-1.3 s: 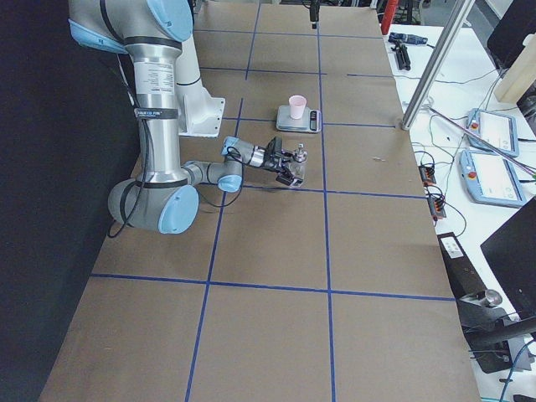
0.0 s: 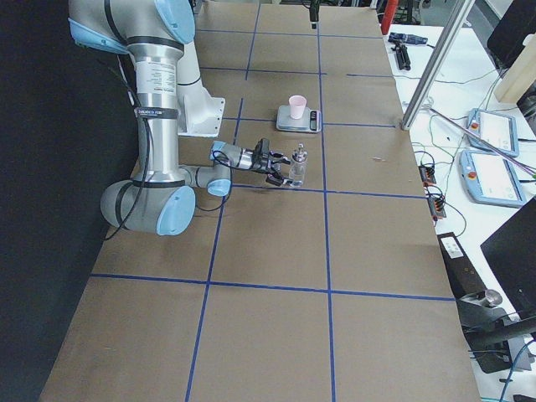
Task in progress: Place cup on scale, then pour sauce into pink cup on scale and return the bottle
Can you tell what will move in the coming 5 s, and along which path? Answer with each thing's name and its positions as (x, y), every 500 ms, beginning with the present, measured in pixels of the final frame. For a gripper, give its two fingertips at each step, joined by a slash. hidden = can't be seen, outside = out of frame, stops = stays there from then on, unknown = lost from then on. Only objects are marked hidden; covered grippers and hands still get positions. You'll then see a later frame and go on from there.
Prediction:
robot's left gripper: (316, 25)/(314, 31) (316, 25)/(314, 31) (316, 25)/(314, 32) (315, 25)/(314, 32) (317, 24)/(313, 31) (328, 10)/(324, 18) outside/(330, 3) outside/(323, 3) (315, 1)/(313, 7) outside/(311, 5) outside/(309, 2)
robot's right gripper: (294, 165)/(293, 181) (285, 168)/(285, 185) (277, 181)/(278, 200) (274, 192)/(278, 211) (304, 215)/(310, 237) (341, 236)/(349, 262) (348, 246)/(358, 273) (335, 250)/(346, 278) (321, 244)/(332, 274) (284, 257)/(293, 286) (280, 258)/(288, 288)

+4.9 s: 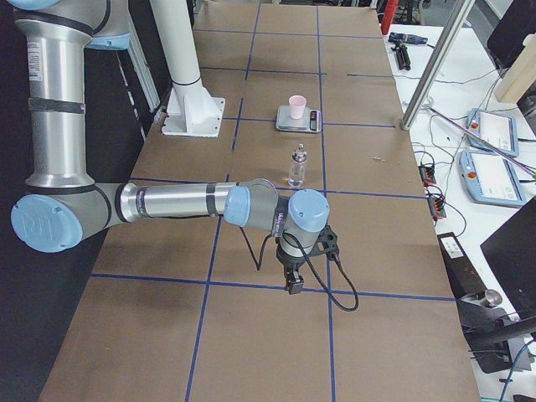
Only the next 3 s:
robot's left gripper: outside/(309, 3) outside outside outside outside outside/(300, 4) outside/(300, 4)
robot's right gripper: (280, 258)/(288, 288) (280, 258)/(289, 288) (282, 260)/(290, 289) (285, 262)/(295, 291) (283, 262)/(293, 291) (287, 261)/(299, 290) (287, 260)/(299, 288)

